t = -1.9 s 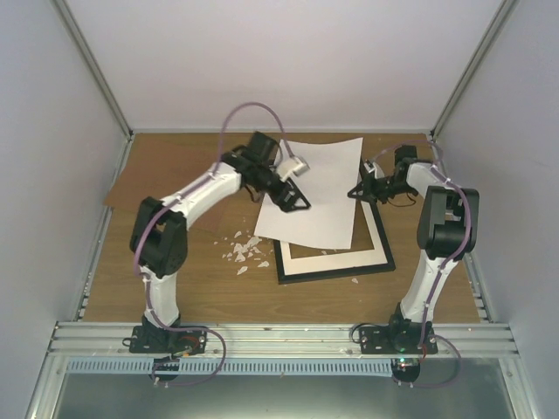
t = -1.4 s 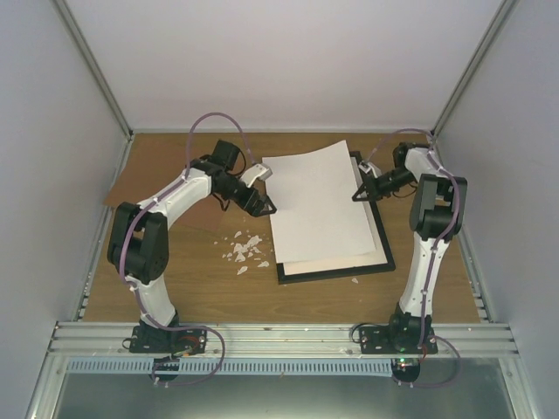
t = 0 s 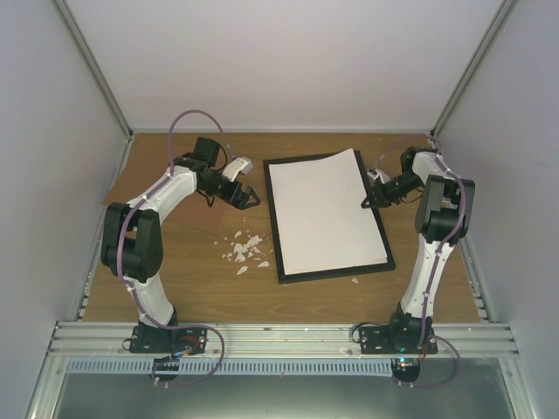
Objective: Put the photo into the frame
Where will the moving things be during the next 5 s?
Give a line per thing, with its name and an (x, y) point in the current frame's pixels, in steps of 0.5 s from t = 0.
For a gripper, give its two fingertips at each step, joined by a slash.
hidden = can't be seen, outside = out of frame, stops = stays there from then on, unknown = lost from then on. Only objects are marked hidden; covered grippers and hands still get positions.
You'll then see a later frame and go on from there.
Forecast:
white photo sheet: (322, 212) (323, 214) (324, 215) (316, 218) (309, 221) (307, 223) stops
black picture frame: (324, 215) (324, 215) (324, 215) (316, 218) (309, 222) (307, 223) stops
robot's left gripper: (241, 192)/(259, 203) (241, 192)/(259, 203) (241, 192)/(259, 203) (241, 198)/(259, 208) (242, 200)/(259, 210) (241, 200)/(258, 209) (236, 199)/(254, 208) (235, 199)/(253, 207) (234, 198)/(253, 207) (232, 196)/(250, 204) (193, 181)/(216, 188)
robot's right gripper: (363, 206)/(363, 206) (362, 200)/(370, 201) (373, 202)/(379, 202) (367, 203)/(374, 206) (356, 221)/(362, 224) (352, 173)/(362, 170) (339, 160)/(353, 156) (339, 164)/(352, 160) (340, 169)/(354, 164) (340, 167)/(355, 162) (334, 143)/(356, 131)

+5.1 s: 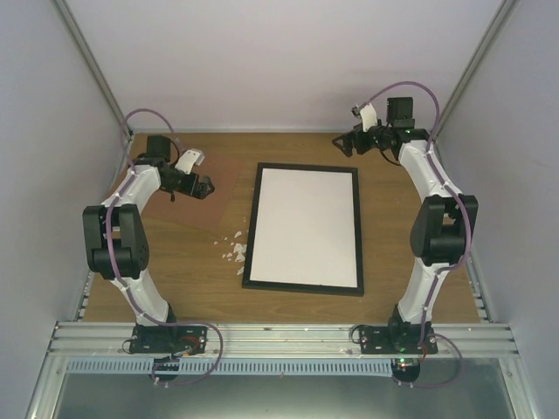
white photo sheet: (305, 226) (315, 224) (327, 221) (334, 220) stops
black picture frame: (305, 227) (315, 225) (327, 222) (334, 221) stops
brown backing board: (175, 183) (175, 183) (175, 183) (177, 187) (182, 195) (188, 202) stops
robot's left gripper: (191, 182)/(214, 190) (211, 229)/(222, 250) (251, 227)/(257, 251) (227, 190)/(245, 206) (171, 192)/(194, 196) (186, 210)/(206, 217) (177, 210)/(199, 210) (128, 211)/(154, 203) (120, 217)/(146, 209) (124, 219)/(148, 214) (128, 215)/(150, 212)
robot's right gripper: (333, 142)/(354, 129) (334, 190)/(352, 179) (354, 185)/(372, 178) (322, 171)/(338, 161) (287, 182)/(300, 170) (282, 184)/(294, 171) (256, 196)/(267, 181) (242, 196)/(260, 191) (237, 197)/(258, 199) (233, 196)/(254, 201) (230, 197)/(250, 202)

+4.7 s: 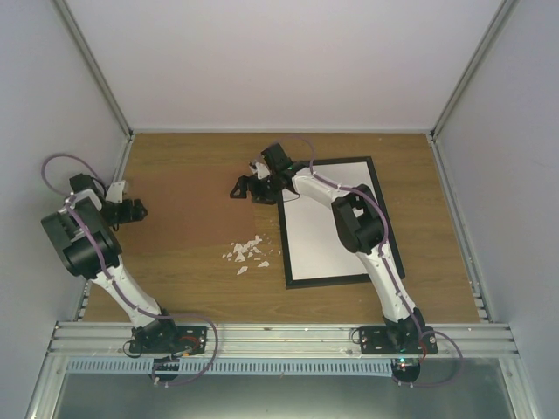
brown backing board: (188, 205) (192, 205) (198, 205) (200, 204) (200, 204) (201, 204) (209, 202) (227, 199) (237, 200) (238, 200) (234, 193)
robot's left gripper: (126, 218)/(148, 213) (129, 214)/(150, 212) (141, 210)/(159, 209) (141, 209)/(161, 209) (142, 212)/(162, 211) (144, 214)/(161, 215) (146, 213)/(162, 214) (173, 209)/(188, 211) (176, 211)/(193, 211) (177, 208)/(194, 208) (174, 205)/(193, 204)
robot's right gripper: (231, 196)/(252, 201) (231, 198)/(251, 202) (225, 192)/(243, 195) (237, 191)/(261, 194) (239, 200)/(266, 203) (238, 199)/(265, 202) (237, 187)/(264, 189) (268, 187)/(294, 190) (296, 186)/(313, 190) (290, 191)/(300, 198) (289, 186)/(289, 186)

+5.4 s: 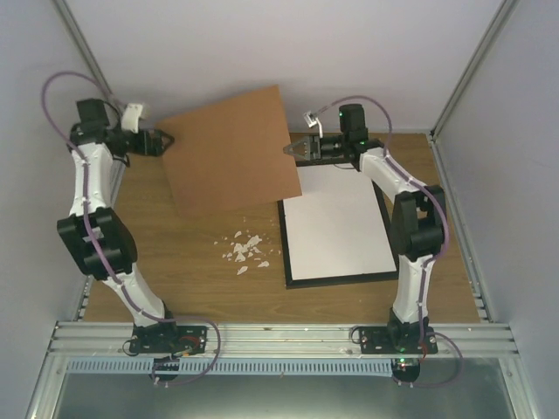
brown backing board: (229, 153) (225, 145) (229, 166) (222, 162) (193, 124) (192, 131) (192, 135) (192, 139) (193, 140) (195, 137) (204, 124)
robot's left gripper: (149, 136)/(174, 140) (138, 107)/(165, 130) (175, 156)/(184, 177) (182, 170)/(183, 171) (162, 137)/(163, 137) (165, 147)/(166, 147) (165, 149)/(166, 149) (165, 153)/(166, 153) (165, 154)/(166, 155) (166, 152)/(167, 152) (172, 138)/(173, 138)
robot's right gripper: (285, 151)/(285, 151) (289, 141)/(289, 140) (281, 156)/(281, 155) (287, 159)/(290, 131) (285, 173)/(305, 162) (275, 219)/(292, 213) (273, 220)/(287, 216) (275, 219)/(286, 216) (275, 218)/(283, 216) (286, 188)/(304, 180) (396, 190)/(407, 187)

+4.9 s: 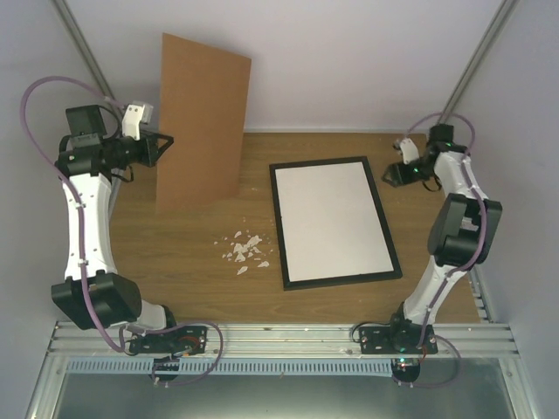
white photo sheet: (330, 221) (330, 221) (310, 223) (301, 224) (300, 224) (300, 224) (299, 223) (295, 220) stops
black picture frame: (330, 222) (330, 222) (310, 224) (301, 225) (300, 225) (300, 225) (299, 224) (295, 221) stops
brown backing board: (202, 125) (210, 122) (218, 129) (216, 151) (180, 153) (166, 152) (165, 152) (170, 153) (174, 155) (179, 157) (194, 157)
robot's left gripper: (171, 139)/(172, 139) (177, 135)/(177, 135) (181, 140)/(181, 140) (178, 157)/(179, 157) (140, 158)/(141, 157) (131, 160)/(131, 159) (132, 160)/(133, 160) (139, 168)/(139, 168) (142, 169)/(142, 169) (147, 175)/(147, 175) (152, 181)/(153, 181)
robot's right gripper: (381, 179)/(395, 175) (394, 215)/(403, 212) (364, 214)/(371, 211) (352, 206)/(362, 205) (298, 189)/(308, 174) (292, 261)/(281, 230) (286, 300)/(272, 269) (262, 292)/(255, 265) (257, 287)/(252, 262) (258, 288)/(254, 272) (259, 279)/(256, 255)

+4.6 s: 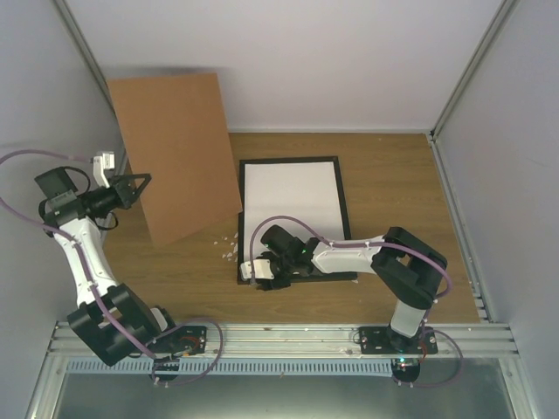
brown backing board: (180, 157) (198, 157) (217, 156) (235, 155) (274, 169) (300, 185) (309, 201) (304, 206) (298, 209) (294, 211) (292, 212)
robot's left gripper: (147, 176)/(148, 176) (154, 181)/(155, 181) (174, 179)/(174, 180) (189, 179)/(190, 180) (193, 172)/(203, 179) (193, 175)/(208, 180) (197, 177)/(213, 183) (199, 181)/(214, 185) stops
robot's right gripper: (258, 288)/(254, 272) (262, 250)/(263, 225) (289, 168)/(294, 156) (289, 169)/(289, 167) (310, 170)/(310, 170) (347, 189)/(347, 189) (346, 200)/(347, 200) (341, 204)/(342, 205) (335, 205)/(335, 205) (331, 206)/(331, 207) (332, 208)/(332, 209)

